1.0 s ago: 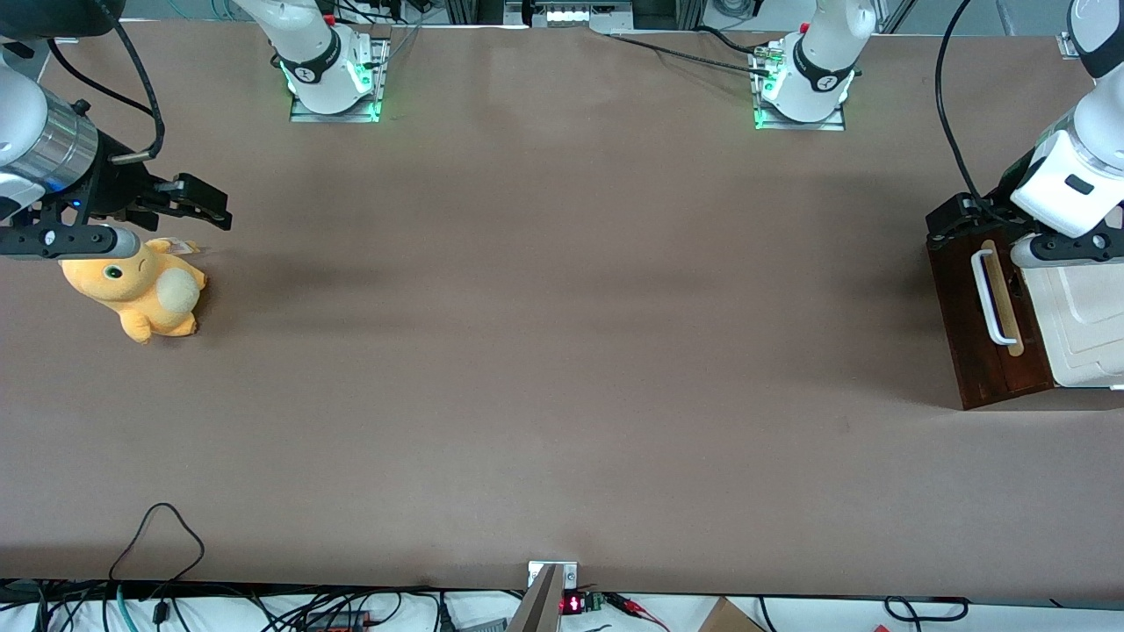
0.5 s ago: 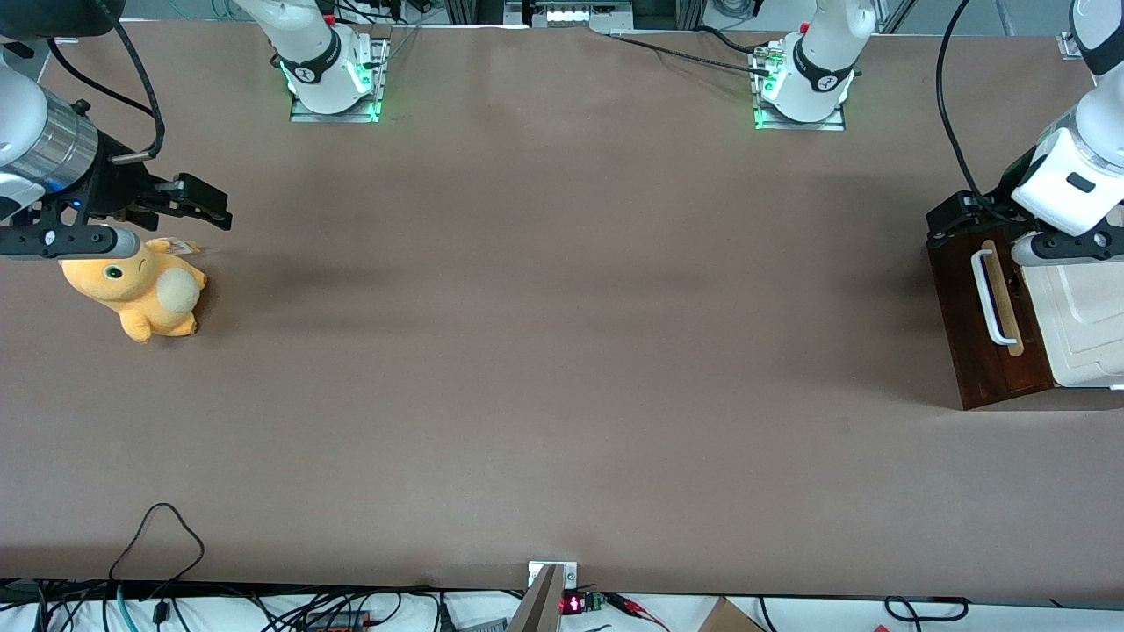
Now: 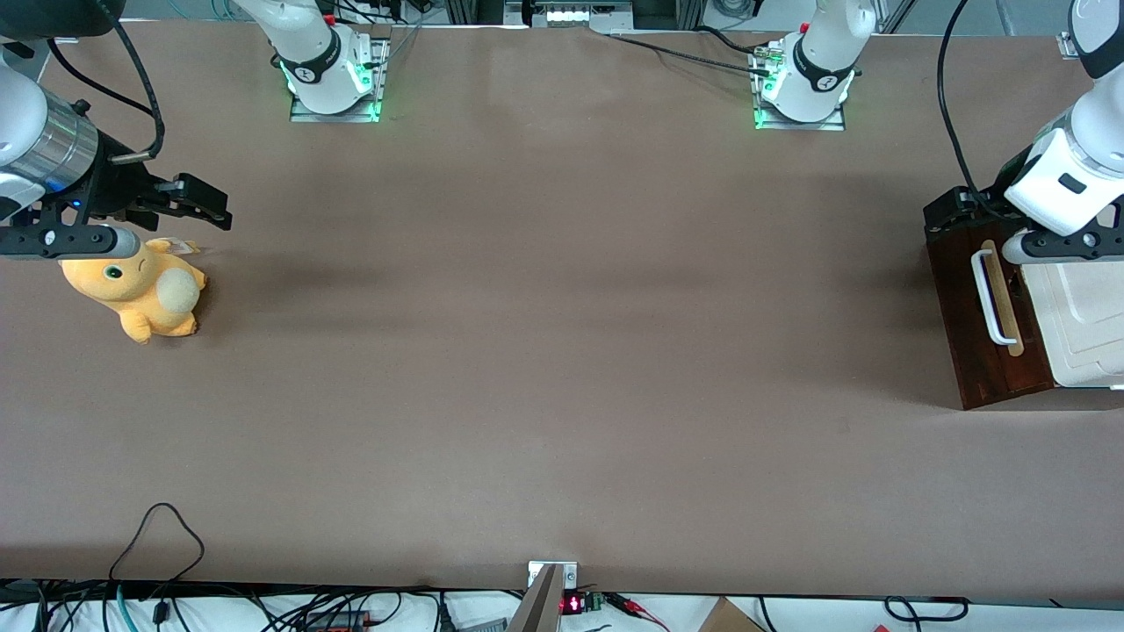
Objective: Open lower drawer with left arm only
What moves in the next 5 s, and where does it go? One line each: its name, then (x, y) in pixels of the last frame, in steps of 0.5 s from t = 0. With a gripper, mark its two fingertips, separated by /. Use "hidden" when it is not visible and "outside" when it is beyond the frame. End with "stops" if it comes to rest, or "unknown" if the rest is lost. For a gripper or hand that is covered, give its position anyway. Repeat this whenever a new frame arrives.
dark wooden lower drawer with white handle: (1033, 297) (1033, 297) (1033, 297) (1033, 297) (1033, 297) (1033, 297) (1033, 297) (1032, 297) (1030, 297) (1018, 297) (1005, 298)
gripper: (929, 234)/(999, 232) (952, 244)/(1027, 241) (933, 258)/(1003, 246) (935, 266)/(990, 256) (944, 283)/(990, 275) (964, 287)/(1007, 280) (972, 280)/(1002, 272) (985, 278)/(998, 274) (986, 278)/(994, 275) (971, 281)/(979, 278) (959, 283)/(967, 280)

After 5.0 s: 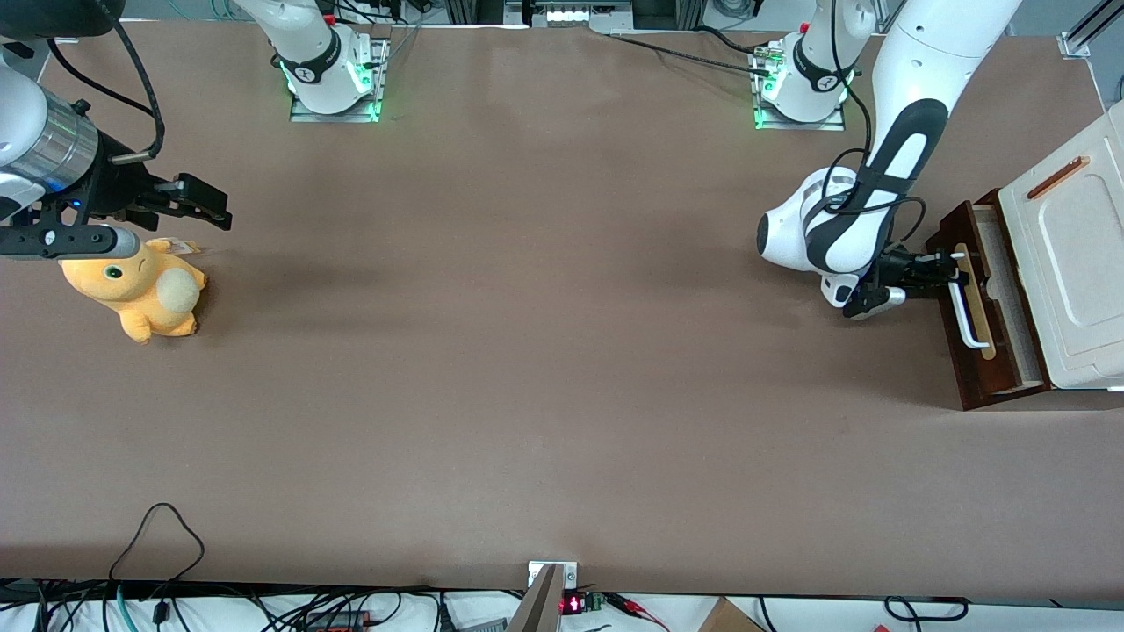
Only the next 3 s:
dark wooden lower drawer with white handle: (1006, 298) (988, 298) stops
gripper: (960, 283)/(968, 279) (940, 284)/(948, 281) (908, 297)/(920, 292) (872, 301)/(916, 287) (863, 275)/(930, 262) (900, 230)/(971, 223) (924, 226)/(992, 225)

